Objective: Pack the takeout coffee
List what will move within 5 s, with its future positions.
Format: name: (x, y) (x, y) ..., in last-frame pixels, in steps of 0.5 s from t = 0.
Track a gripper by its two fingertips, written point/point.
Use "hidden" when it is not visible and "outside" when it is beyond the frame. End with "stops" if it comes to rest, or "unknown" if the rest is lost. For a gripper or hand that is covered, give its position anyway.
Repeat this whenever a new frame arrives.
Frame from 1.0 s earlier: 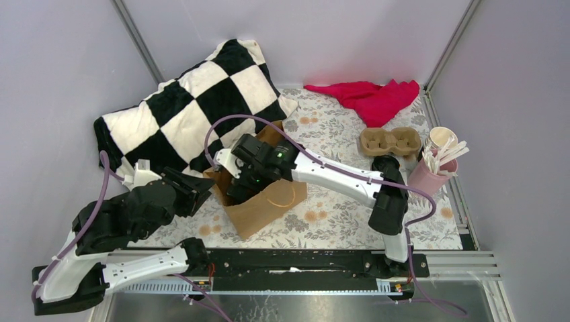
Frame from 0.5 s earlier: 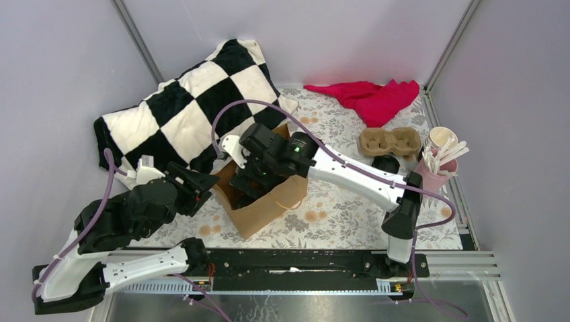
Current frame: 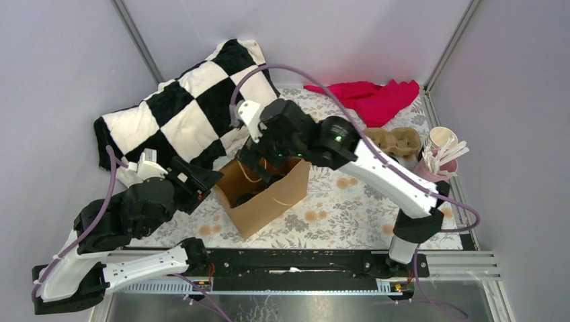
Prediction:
white wrapped straw: (434, 160) hidden (434, 160) (434, 160) (434, 160) (432, 152) (402, 130) (362, 105) (328, 109) (299, 138) (280, 166)
robot's left gripper: (210, 188)/(222, 173) (191, 166)/(209, 156) (202, 142)/(231, 143) (206, 143)/(237, 151) (209, 141)/(241, 153) (213, 140)/(245, 153) (213, 138)/(245, 151) (208, 133)/(241, 145) (212, 135)/(245, 145) (202, 135)/(234, 143) (199, 135)/(231, 142)
robot's right gripper: (252, 168)/(268, 140) (353, 98)/(392, 88) (402, 103)/(434, 108) (423, 135)/(439, 140) (427, 141)/(433, 142) (436, 134)/(436, 134) (461, 81)/(461, 81) (388, 56)/(388, 56) (320, 89)/(320, 89) (304, 94)/(304, 94) (284, 98)/(306, 93)

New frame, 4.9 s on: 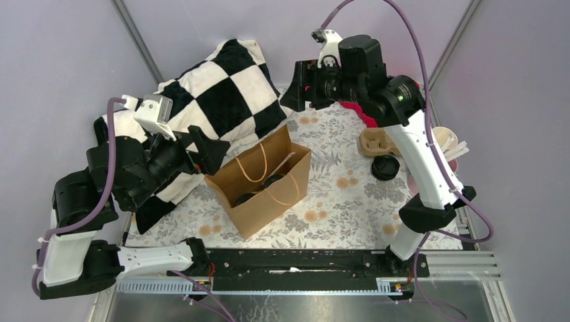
white wrapped straw: (437, 158) (437, 158) (437, 158) (437, 158) (437, 156) (448, 140) (393, 81) (323, 97) hidden hidden hidden
robot's left gripper: (199, 135)/(230, 142) (199, 135)/(231, 143) (193, 136)/(225, 147) (195, 136)/(228, 149) (198, 135)/(231, 149) (207, 135)/(239, 151) (208, 132)/(240, 147) (203, 127)/(236, 140) (202, 131)/(234, 140) (195, 136)/(225, 142) (195, 136)/(224, 140)
robot's right gripper: (281, 101)/(300, 97) (395, 97)/(421, 105) (431, 138)/(448, 147) (433, 144)/(445, 150) (443, 151)/(443, 151) (471, 125)/(471, 125) (434, 81)/(434, 81) (343, 87)/(343, 87) (331, 139)/(331, 139) (316, 145)/(316, 145) (285, 148)/(308, 138)

